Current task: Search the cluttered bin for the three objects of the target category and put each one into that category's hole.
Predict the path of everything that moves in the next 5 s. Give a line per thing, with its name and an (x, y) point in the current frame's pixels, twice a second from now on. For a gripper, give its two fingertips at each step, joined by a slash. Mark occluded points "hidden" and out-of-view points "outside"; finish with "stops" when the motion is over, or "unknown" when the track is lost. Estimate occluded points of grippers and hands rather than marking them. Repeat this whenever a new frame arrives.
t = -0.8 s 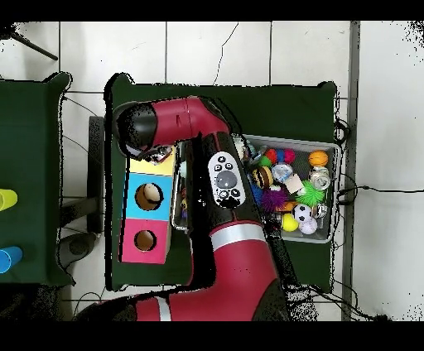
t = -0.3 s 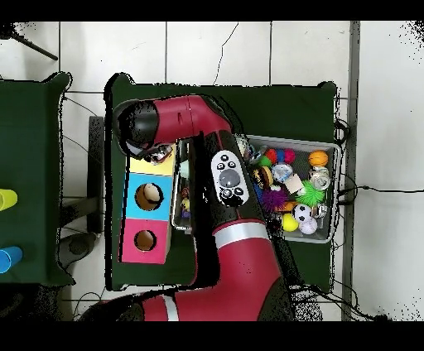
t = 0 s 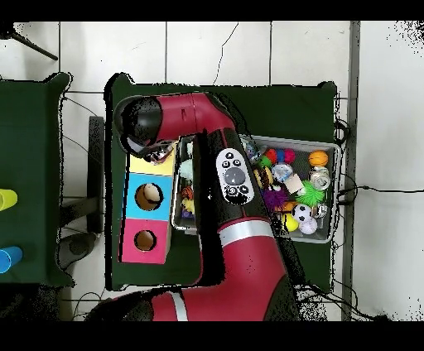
gripper: (161, 148)/(161, 148) (164, 137)/(166, 139) (175, 109)/(185, 122) (177, 107)/(185, 118) (173, 118)/(173, 118) (156, 136)/(156, 136) (160, 147)/(160, 147) (164, 146)/(164, 146) stops

